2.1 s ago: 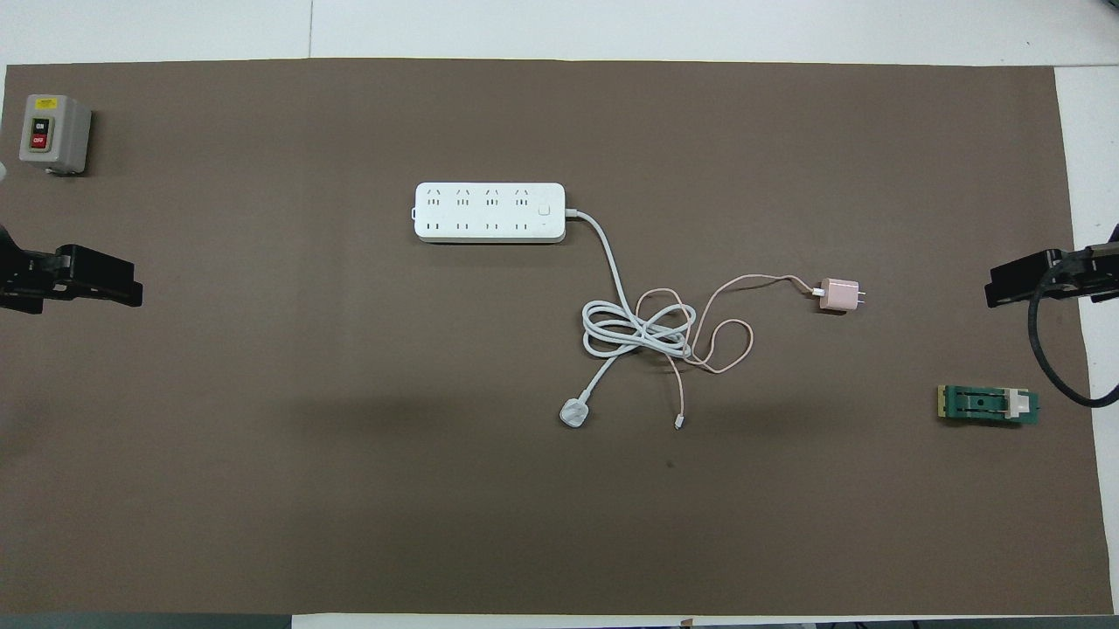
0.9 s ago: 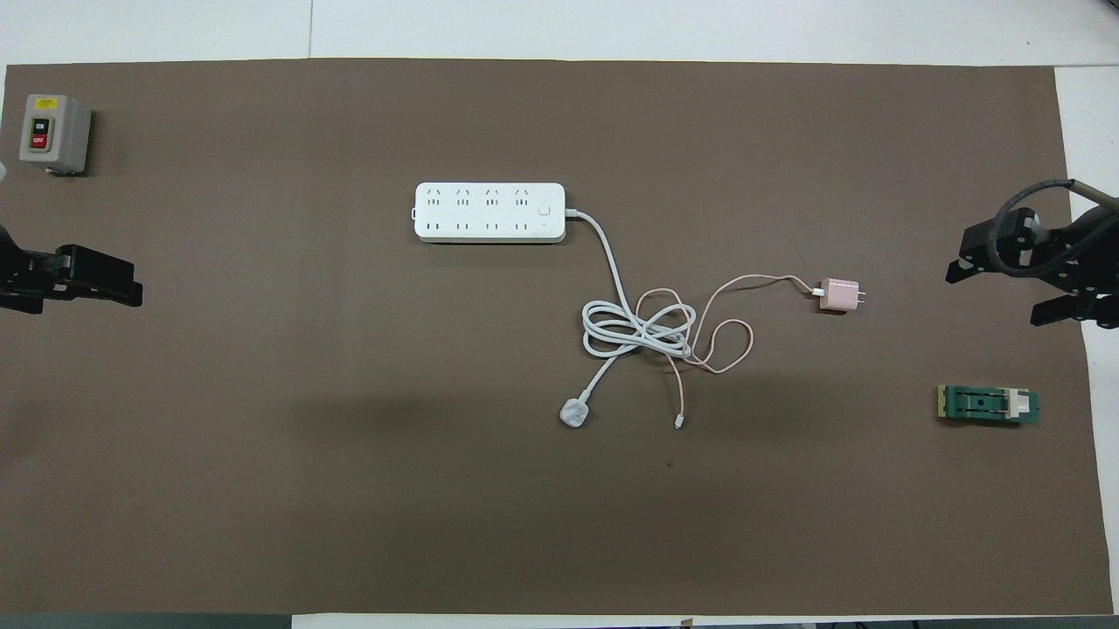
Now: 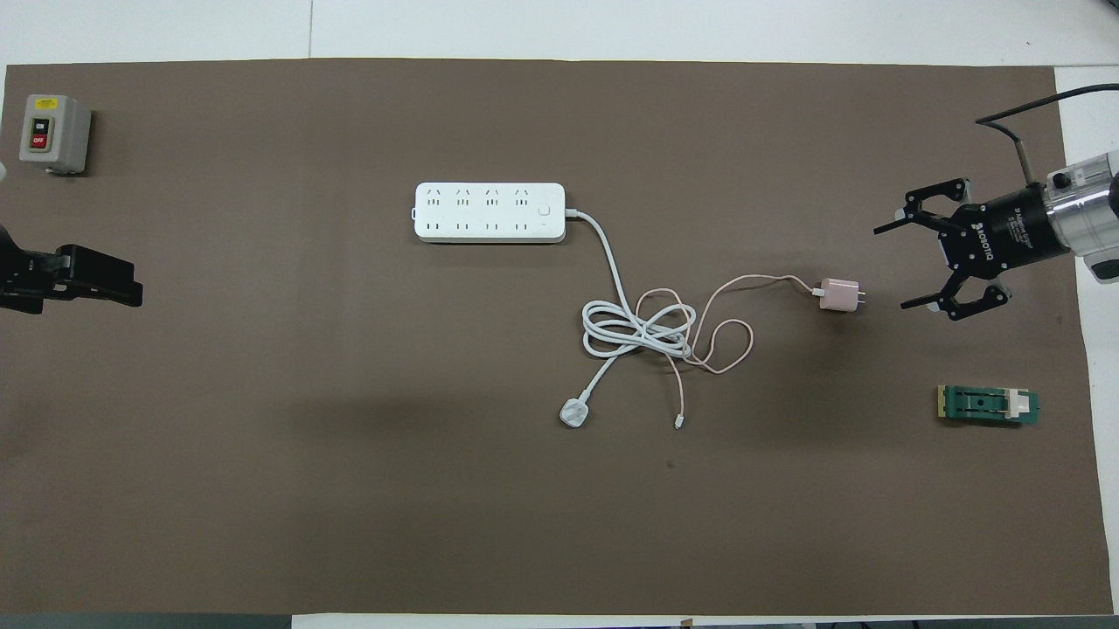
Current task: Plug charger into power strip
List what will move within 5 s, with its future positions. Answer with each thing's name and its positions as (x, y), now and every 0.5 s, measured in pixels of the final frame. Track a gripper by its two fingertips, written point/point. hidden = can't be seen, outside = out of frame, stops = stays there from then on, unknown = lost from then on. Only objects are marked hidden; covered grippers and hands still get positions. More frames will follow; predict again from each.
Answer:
pink charger: (839, 295) (839, 295) (839, 295) (839, 295) (839, 295) (833, 301) (823, 275) (774, 238) (669, 206) (549, 209) (489, 208)
robot's left gripper: (131, 295)/(37, 303) (131, 295)/(37, 303) (129, 295)/(35, 303) (106, 276)/(14, 286) (166, 235)/(122, 262) (263, 168)/(268, 214) (371, 166)/(385, 195) (407, 198)/(425, 227) stops
robot's right gripper: (901, 301)/(876, 233) (855, 299)/(841, 236) (837, 324)/(821, 265) (849, 331)/(834, 272) (848, 332)/(835, 275) (838, 317)/(831, 288) (827, 294)/(820, 263) (788, 255)/(779, 222) (672, 226)/(667, 190) (549, 227)/(546, 188) (496, 228)/(495, 189)

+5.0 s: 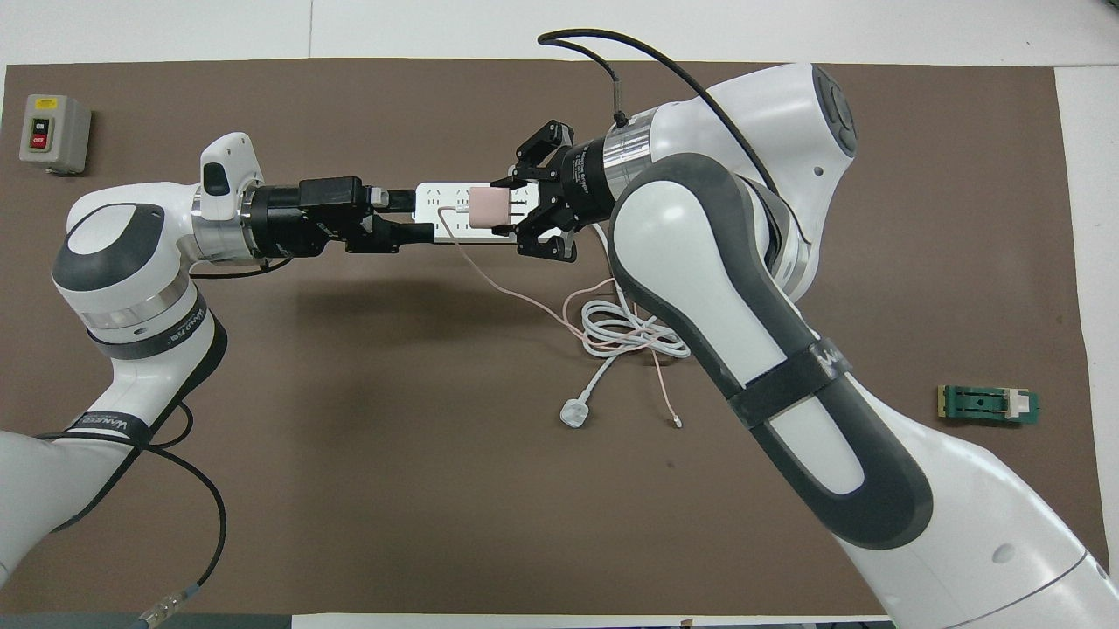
pink charger: (490, 208) (460, 211) (462, 211) (456, 213) (456, 213) (456, 213) (456, 213) (455, 213) (456, 213) (456, 215) (436, 190)
robot's left gripper: (411, 198)/(429, 228) (352, 140)/(379, 177) (380, 131)/(400, 171) (431, 148)/(443, 186) (448, 175)/(456, 208) (432, 191)/(445, 221) (432, 191)/(446, 221) (437, 195)/(451, 224) (452, 204)/(457, 216) (452, 207)/(457, 216) (433, 184)/(437, 194)
robot's right gripper: (497, 229)/(496, 189) (470, 234)/(469, 194) (470, 234)/(470, 194) (465, 236)/(465, 196) (465, 236)/(464, 196) (465, 236)/(464, 196) (465, 236)/(465, 196) (463, 235)/(463, 195) (465, 235)/(465, 195) (464, 241)/(464, 185) (503, 223)/(506, 144)

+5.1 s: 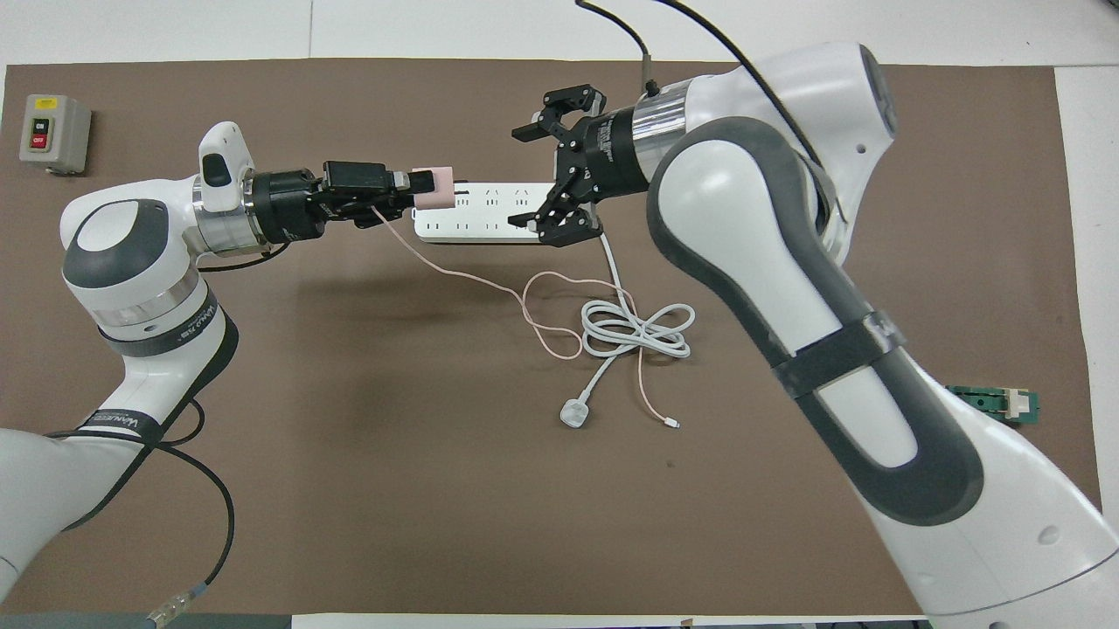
pink charger: (434, 187) (362, 167) (286, 189) (273, 223) (298, 245) (325, 274) (338, 239) (399, 207) (416, 194) (417, 204) (419, 214)
robot's left gripper: (429, 178)/(432, 188) (356, 151)/(350, 160) (288, 190)/(271, 196) (261, 204)/(240, 207) (303, 226)/(280, 236) (334, 264)/(311, 277) (339, 223)/(325, 246) (400, 193)/(395, 217) (416, 176)/(417, 198) (413, 194)/(414, 215) (416, 199)/(417, 221)
robot's right gripper: (516, 217)/(520, 137) (634, 158)/(645, 74) (710, 157)/(713, 67) (784, 187)/(753, 110) (900, 200)/(827, 172) (1031, 214)/(939, 216) (1095, 284)/(995, 289) (1113, 291)/(1012, 292) (1102, 282)/(1004, 282) stops

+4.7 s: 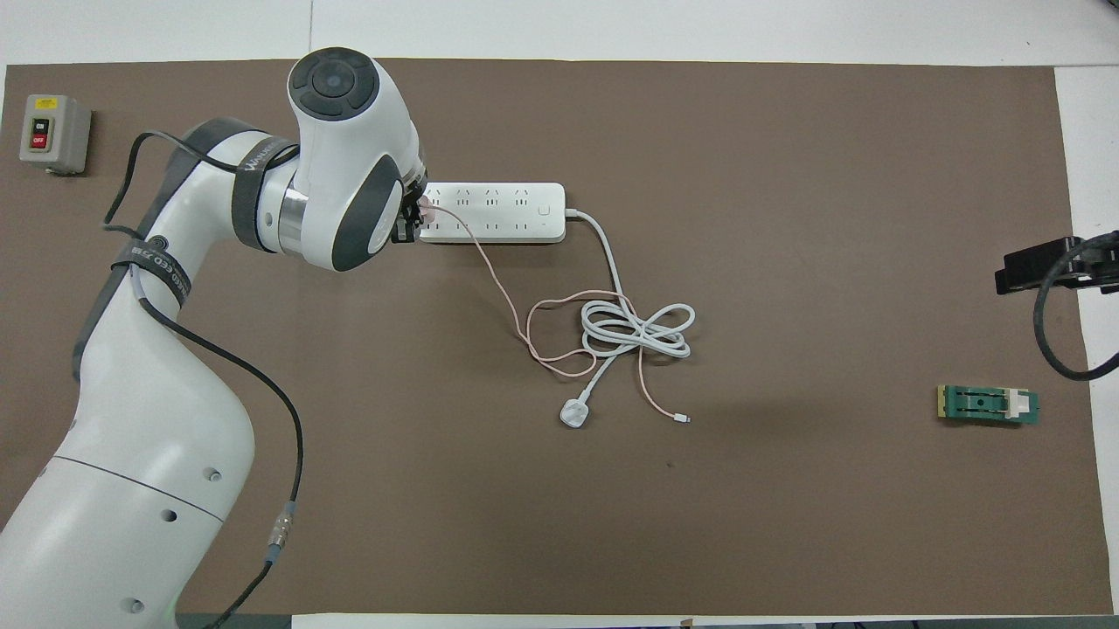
robot's left gripper: (414, 198)/(415, 219) (420, 201)/(421, 222) (424, 202)/(424, 223) (422, 205)/(423, 226) (422, 208)/(422, 229) (425, 208)/(426, 229) (427, 210)/(427, 231) (428, 212)/(428, 233) (429, 212)/(428, 233) (423, 174)/(419, 231) (370, 138)/(340, 208)

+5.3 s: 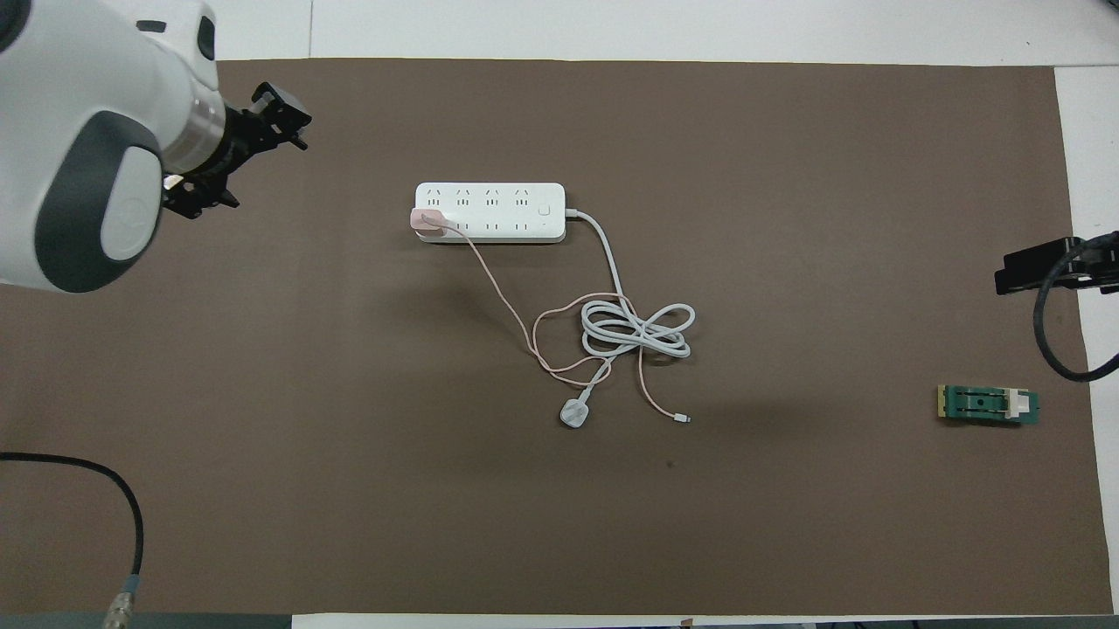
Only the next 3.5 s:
robot's left gripper: (295, 142)/(234, 196) (153, 181)/(64, 204) (118, 208)/(21, 223) (109, 303)/(8, 318) (124, 340)/(25, 347) (139, 319)/(44, 321) (157, 317)/(62, 321) (165, 326)/(71, 329)

